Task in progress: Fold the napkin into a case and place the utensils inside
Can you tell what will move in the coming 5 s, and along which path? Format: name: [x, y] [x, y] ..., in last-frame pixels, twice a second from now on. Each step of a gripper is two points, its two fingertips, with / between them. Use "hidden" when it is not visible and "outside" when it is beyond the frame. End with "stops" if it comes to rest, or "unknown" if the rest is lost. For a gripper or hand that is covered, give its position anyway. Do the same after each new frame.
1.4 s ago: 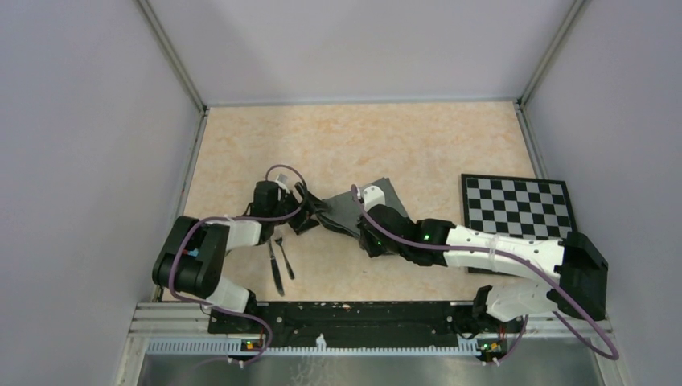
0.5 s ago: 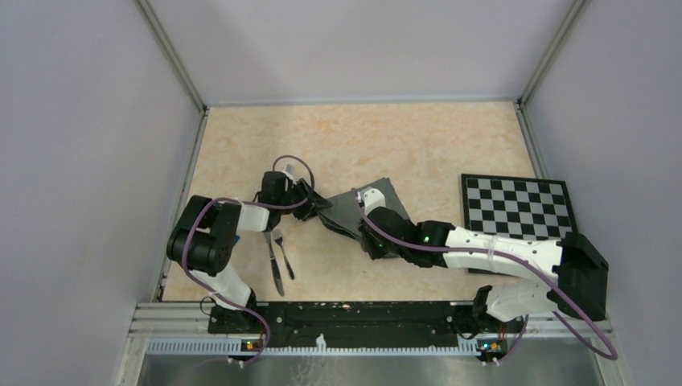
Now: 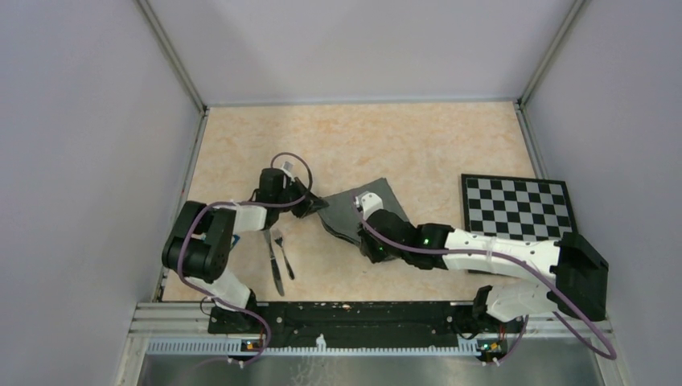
robot's left gripper: [326, 204]/[326, 204] [323, 192]/[323, 192] [319, 195]/[319, 195] [326, 194]/[326, 194] [337, 191]/[337, 191] [344, 194]/[344, 194] [345, 191]/[345, 191] [345, 191]/[345, 191] [342, 193]/[352, 188] [327, 189]/[352, 181] [329, 199]/[335, 197]
robot's right gripper: [363, 246]/[363, 245] [359, 248]/[359, 248] [356, 254]/[356, 254] [365, 255]/[365, 255] [377, 252]/[377, 252] [384, 253]/[384, 253] [379, 240]/[395, 235] [360, 215]/[372, 212] [362, 205]/[362, 205] [359, 201]/[359, 201] [358, 199]/[365, 198]

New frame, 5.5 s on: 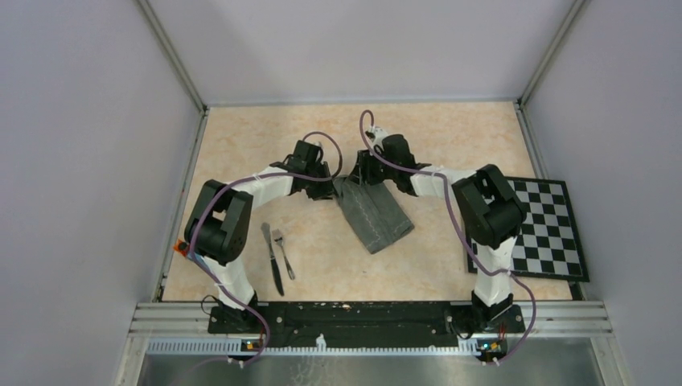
robot's left gripper: [333, 197]/[337, 195] [337, 182]/[342, 181] [346, 184]/[348, 184] [337, 187]/[344, 187] [335, 182]/[340, 182] [337, 187]/[337, 187] [338, 185]/[338, 185] [343, 184]/[343, 184] [345, 184]/[345, 184] [340, 177]/[349, 176] [342, 179]/[344, 179]
robot's right gripper: [349, 178]/[358, 176] [357, 179]/[358, 179] [356, 177]/[363, 176] [358, 183]/[364, 183] [358, 182]/[362, 182] [358, 183]/[362, 183] [350, 184]/[350, 184] [347, 184]/[347, 184] [348, 182]/[349, 183] [358, 207]/[361, 207] [359, 226]/[359, 226]

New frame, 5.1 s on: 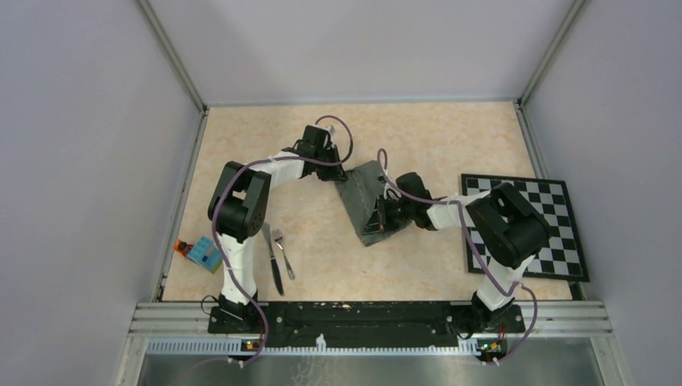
dark gray napkin: [371, 204] [372, 204] [374, 205] [369, 211] [364, 216] [364, 216] [364, 216] [366, 219] [367, 221] [370, 222] [376, 222]
robot's left gripper: [344, 178]/[345, 178] [344, 175]/[351, 174] [348, 201]/[366, 199] [351, 225]/[370, 226] [382, 237]/[405, 244] [376, 245]/[394, 253] [380, 247]/[383, 249] [378, 244]/[378, 244] [386, 244]/[386, 244] [390, 243]/[390, 243] [400, 239]/[400, 239]
robot's right gripper: [362, 232]/[362, 232] [360, 220]/[362, 220] [396, 199]/[409, 200] [385, 237]/[388, 237] [423, 211]/[441, 219] [422, 221]/[440, 229] [421, 221]/[439, 228] [399, 213]/[411, 222] [391, 206]/[399, 215] [392, 199]/[396, 204] [397, 201]/[397, 201]

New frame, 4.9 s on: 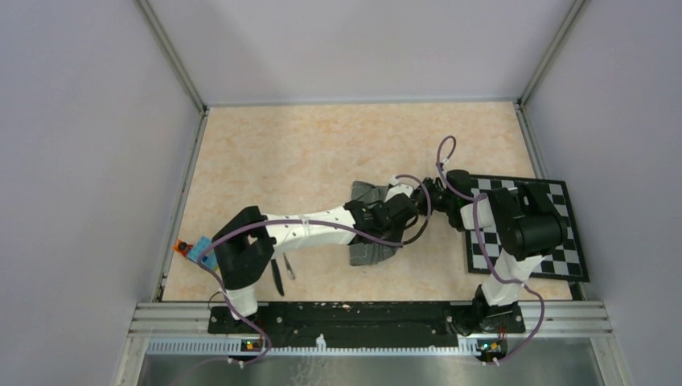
dark gray napkin: [374, 223] [393, 219] [381, 218] [392, 224] [411, 218] [413, 217] [414, 217] [410, 217] [406, 215] stops
robot's left gripper: [397, 240]/[397, 240] [418, 241]/[418, 241] [401, 243]/[401, 243] [416, 237]/[416, 237] [431, 238]/[431, 238] [416, 248]/[426, 248] [406, 208]/[407, 208] [407, 206]/[407, 206] [407, 204]/[407, 204] [403, 205]/[407, 204] [387, 207]/[395, 204]
robot's right gripper: [396, 202]/[396, 202] [410, 190]/[410, 190] [396, 190]/[396, 190] [403, 189]/[403, 189] [429, 187]/[429, 187] [424, 186]/[424, 186] [421, 186]/[421, 186] [412, 190]/[412, 190] [397, 188]/[397, 188] stops

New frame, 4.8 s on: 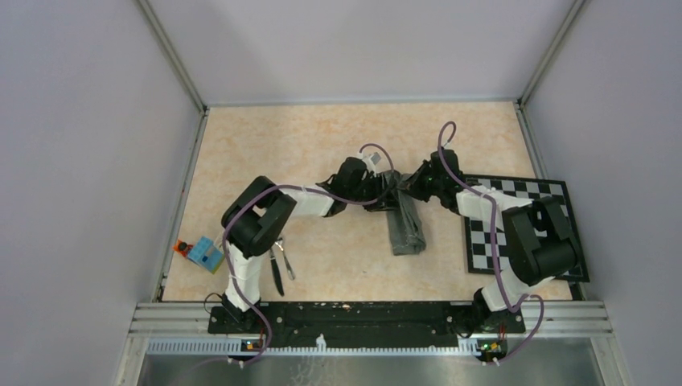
robot's left gripper: [395, 207]/[400, 205] [387, 211]/[390, 210] [391, 211]/[391, 211] [380, 215]/[389, 213] [387, 212]/[398, 210] [388, 211]/[388, 211] [388, 211]/[388, 211] [387, 211]/[387, 211] [368, 209]/[386, 207] [373, 180]/[381, 182] [376, 183]/[384, 188]
robot's right gripper: [400, 187]/[400, 187] [398, 186]/[398, 186] [387, 192]/[387, 192] [387, 196]/[387, 196] [387, 196]/[387, 196] [384, 184]/[398, 193] [389, 178]/[401, 181] [389, 183]/[395, 185] [393, 182]/[393, 182] stops

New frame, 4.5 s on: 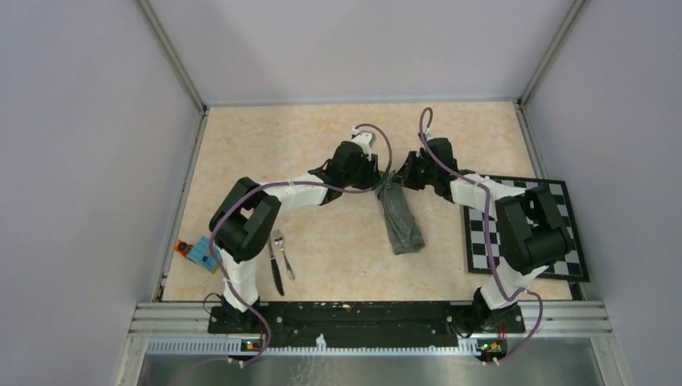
robot's right gripper: [392, 180]/[392, 180] [392, 180]/[392, 180] [391, 180]/[391, 180] [389, 181]/[389, 181] [381, 187]/[381, 187] [380, 182]/[386, 184] [381, 185]/[387, 186] [379, 187]/[379, 187] [373, 186]/[373, 186] [376, 188]/[378, 189] [374, 187]/[379, 189]

